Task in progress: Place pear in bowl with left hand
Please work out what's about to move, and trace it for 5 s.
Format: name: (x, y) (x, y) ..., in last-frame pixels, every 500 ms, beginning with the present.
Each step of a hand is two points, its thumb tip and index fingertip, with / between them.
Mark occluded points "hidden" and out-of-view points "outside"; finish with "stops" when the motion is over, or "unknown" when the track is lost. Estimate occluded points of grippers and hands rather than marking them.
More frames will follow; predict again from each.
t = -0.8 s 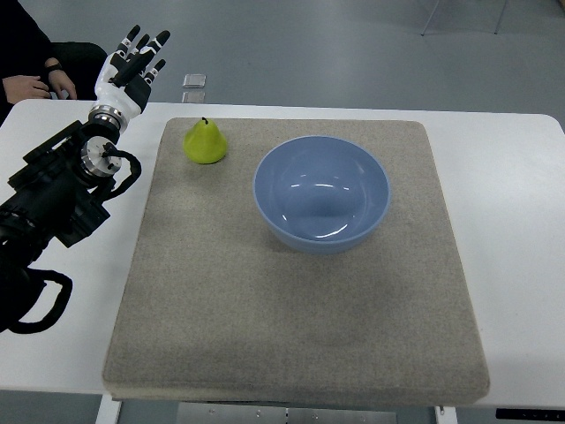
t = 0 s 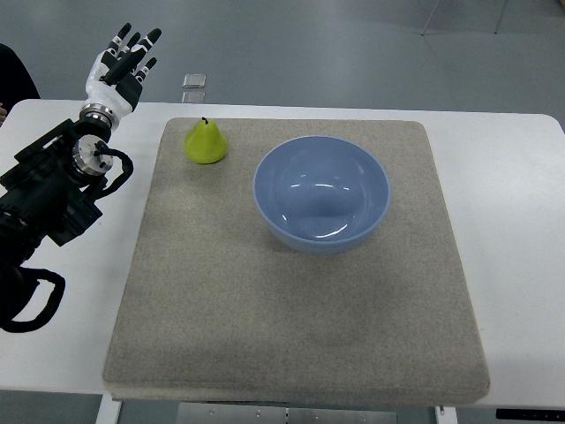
black and white robot hand: (158, 31)/(129, 26) (158, 32)/(128, 26) (199, 47)/(169, 23) (220, 59)/(210, 2) (193, 104)/(218, 41) (180, 147)/(222, 94) (182, 163)/(223, 115) (189, 171)/(227, 123) (193, 167)/(224, 129) (196, 164)/(222, 133) (205, 155)/(230, 122)

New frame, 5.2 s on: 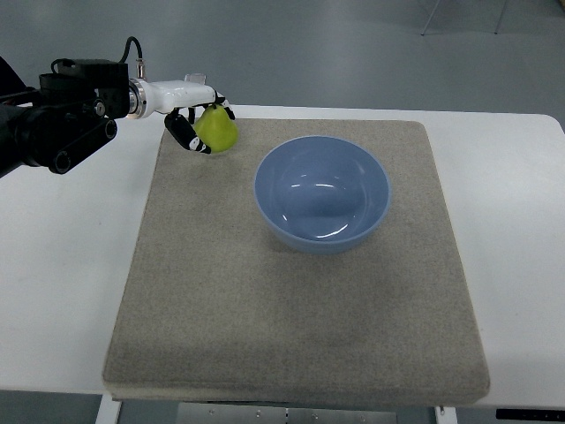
green pear: (216, 130) (247, 89) (305, 107) (334, 150) (334, 170) (317, 218) (319, 218) (319, 213) stops
black and white robot hand: (209, 151)/(233, 117) (240, 114)/(266, 75) (293, 132)/(329, 93) (318, 174)/(359, 139) (319, 193)/(359, 159) (310, 203)/(361, 159) (303, 174)/(351, 126) (256, 139)/(291, 87) (188, 105)/(203, 50) (161, 70)/(145, 17) (162, 60)/(132, 19)

